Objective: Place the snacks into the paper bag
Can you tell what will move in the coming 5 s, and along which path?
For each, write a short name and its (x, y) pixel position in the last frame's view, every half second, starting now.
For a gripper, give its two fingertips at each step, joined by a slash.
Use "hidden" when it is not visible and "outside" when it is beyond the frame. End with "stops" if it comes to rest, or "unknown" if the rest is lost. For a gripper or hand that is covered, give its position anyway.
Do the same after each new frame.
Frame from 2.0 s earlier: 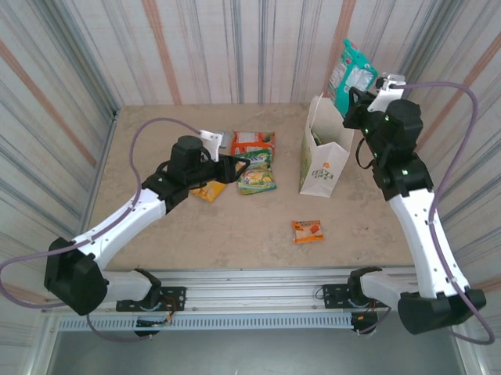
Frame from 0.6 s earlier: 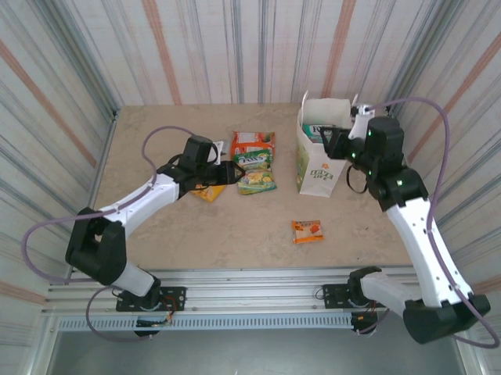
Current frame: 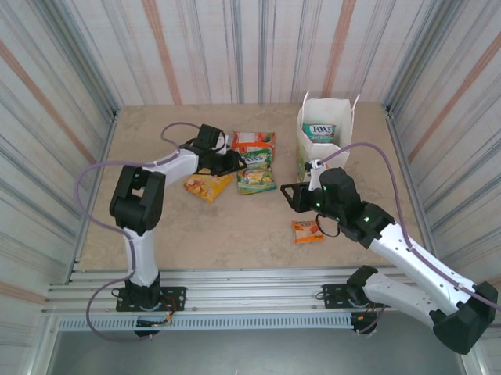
green and yellow candy bag: (255, 172) (258, 172) (260, 173) (260, 177) (259, 180) (259, 184) (261, 187) (280, 155) (308, 100) (333, 89) (324, 106)
robot's left gripper: (235, 170)/(246, 166) (236, 172)/(247, 168) (247, 170)/(248, 169) (251, 165)/(251, 165) (254, 168)/(255, 168) (256, 178)/(256, 178) (256, 179)/(256, 180) (250, 161)/(258, 180) (234, 145)/(256, 165) (235, 147)/(257, 166) (236, 149)/(258, 168)
robot's right gripper: (282, 188)/(292, 187) (281, 186)/(291, 184) (282, 184)/(292, 183) (290, 180)/(301, 179) (286, 183)/(298, 175) (270, 183)/(281, 171) (263, 186)/(266, 181) (271, 175)/(272, 174) (317, 101)/(319, 100) (337, 92)/(339, 92) (328, 104)/(330, 104)

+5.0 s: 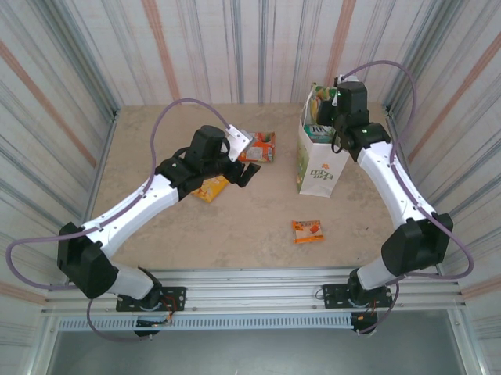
green and yellow candy bag: (324, 106) (332, 110) hidden (335, 139) stops
small orange snack packet: (308, 231) (308, 231) (308, 231) (308, 231) (308, 231) (308, 231) (308, 231) (309, 232) (307, 224) (295, 206) (289, 196)
robot's left gripper: (236, 149)/(258, 168) (236, 149)/(258, 168) (235, 151)/(257, 168) (240, 173)/(259, 179) (267, 214)/(280, 211) (283, 224)/(294, 220) (293, 225)/(302, 222) (298, 227)/(303, 226) (299, 222)/(301, 221) (281, 193)/(282, 194) (278, 190)/(279, 191)
robot's right gripper: (328, 104)/(330, 104) (338, 108)/(339, 108) (343, 106)/(353, 107) (330, 150)/(340, 152) (323, 214)/(332, 220) (317, 229)/(325, 235) (317, 231)/(321, 235) (316, 231)/(320, 235) (319, 213)/(326, 217) (311, 202)/(319, 202) (299, 201)/(304, 199)

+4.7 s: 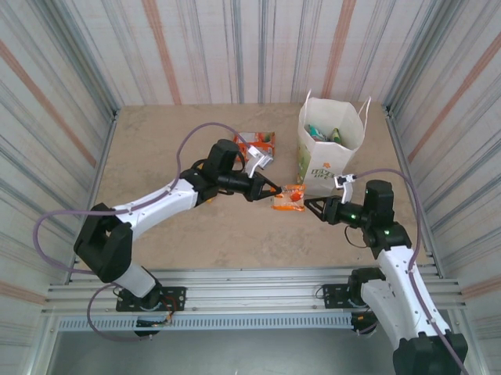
small orange snack packet: (288, 198) (289, 195) (299, 178) (333, 125) (329, 130) (324, 136) (322, 139) stops
yellow snack packet: (208, 179) (208, 179) (208, 179) (208, 179) (208, 179) (208, 179) (208, 179) (208, 179) (210, 177) (214, 175) (226, 179)
robot's left gripper: (278, 190)/(279, 191) (278, 191)/(279, 192) (270, 182)/(279, 189) (247, 167)/(262, 173) (228, 159)/(244, 162) (210, 168)/(227, 163) (180, 197)/(193, 183) (191, 207)/(199, 193) (202, 197)/(208, 186) (208, 192)/(209, 190) (213, 190)/(213, 189)
robot's right gripper: (305, 202)/(311, 201) (297, 200)/(299, 199) (306, 185)/(306, 185) (346, 120)/(347, 120) (334, 116)/(339, 118) (326, 125)/(335, 126) (272, 172)/(280, 170) (248, 183)/(257, 180) (247, 183)/(256, 180) (249, 180)/(259, 177) (254, 184)/(264, 180)

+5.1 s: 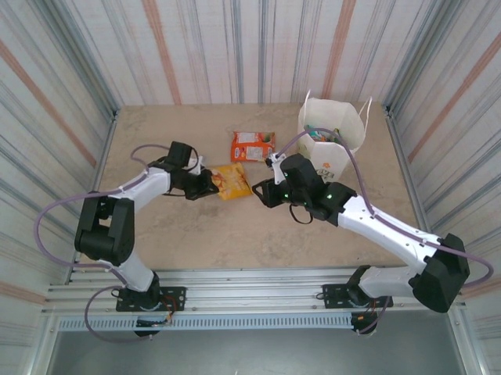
yellow snack packet: (230, 181) (238, 208) (242, 216) (246, 215) (249, 214) (257, 202) (280, 176) (335, 127) (340, 113) (322, 118) (321, 130)
robot's left gripper: (218, 191)/(218, 191) (219, 215)/(225, 216) (215, 216)/(223, 212) (221, 222)/(224, 221) (227, 223)/(228, 222) (231, 220)/(235, 219) (228, 181)/(240, 178) (247, 146)/(261, 146) stops
robot's right gripper: (254, 189)/(264, 186) (256, 206)/(267, 205) (256, 219)/(266, 221) (258, 222)/(268, 226) (253, 221)/(262, 224) (254, 216)/(256, 216) (279, 183)/(282, 183) (346, 129)/(349, 129) (342, 123)/(345, 124) (319, 130)/(323, 131) (315, 132)/(326, 135)

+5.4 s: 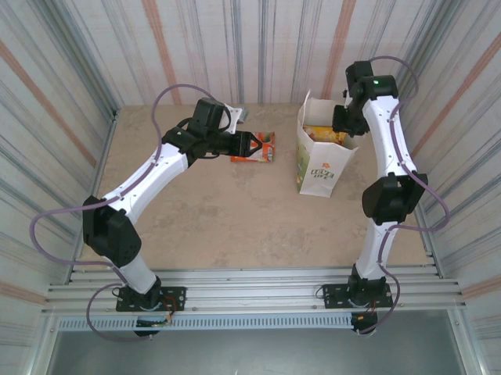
red-orange candy bag: (253, 147) (253, 147) (253, 147) (253, 147) (253, 147) (252, 148) (251, 148) (246, 152) (230, 165) (214, 170) (229, 185)
robot's left gripper: (247, 145)/(261, 146) (239, 151)/(253, 151) (228, 172)/(241, 170) (218, 169)/(228, 165) (225, 158)/(231, 155) (228, 154)/(233, 152) (233, 152)/(235, 151) (227, 155)/(227, 155) (217, 166)/(217, 166) (207, 171)/(207, 171) (215, 178)/(216, 178)
robot's right gripper: (335, 131)/(348, 133) (328, 130)/(343, 130) (295, 172)/(309, 169) (259, 192)/(271, 189) (249, 188)/(262, 186) (245, 182)/(257, 180) (245, 183)/(257, 181) (249, 178)/(261, 176) (248, 181)/(259, 177) (250, 183)/(262, 177) (250, 187)/(263, 172)

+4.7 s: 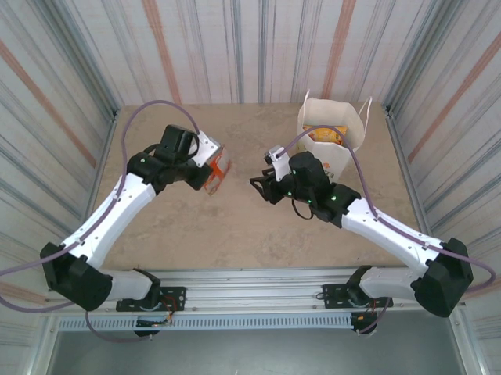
red-orange candy bag: (214, 169) (238, 195) (242, 195) (246, 193) (246, 190) (245, 190) (247, 187) (278, 158) (330, 117) (348, 114) (345, 119)
robot's left gripper: (207, 170)/(208, 170) (220, 182)/(220, 182) (223, 183)/(223, 183) (215, 171)/(224, 188) (222, 174)/(227, 190) (230, 185)/(230, 188) (232, 182)/(232, 185) (234, 158)/(242, 176) (261, 129)/(275, 143) (293, 117)/(308, 126) (306, 115)/(308, 116)
robot's right gripper: (251, 182)/(263, 174) (247, 191)/(258, 172) (243, 197)/(247, 187) (250, 188)/(251, 187) (256, 185)/(256, 184) (255, 188)/(255, 179) (257, 197)/(257, 189) (278, 177)/(279, 174) (338, 126)/(340, 125) (349, 124)/(351, 125) (343, 125)/(345, 127)

